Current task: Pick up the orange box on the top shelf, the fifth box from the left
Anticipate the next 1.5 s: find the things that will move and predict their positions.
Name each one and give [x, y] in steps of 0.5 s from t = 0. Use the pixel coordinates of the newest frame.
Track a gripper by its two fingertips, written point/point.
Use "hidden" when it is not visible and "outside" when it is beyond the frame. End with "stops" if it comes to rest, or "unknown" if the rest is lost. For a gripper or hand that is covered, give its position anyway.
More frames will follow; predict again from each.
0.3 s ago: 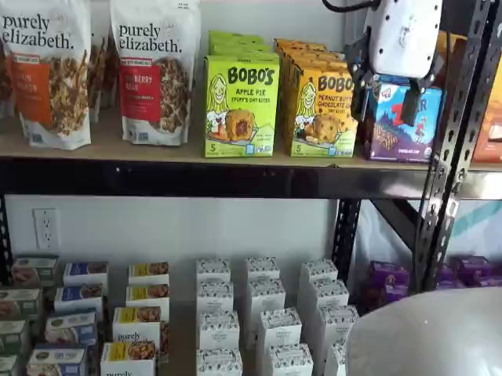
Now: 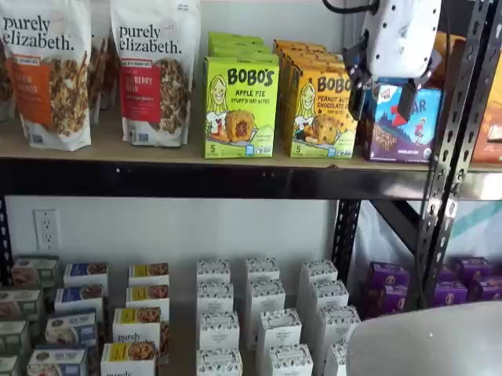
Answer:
robot gripper: [355, 118]/[404, 120] [353, 117]/[403, 119] [347, 107]/[395, 111] [335, 89]/[379, 96]

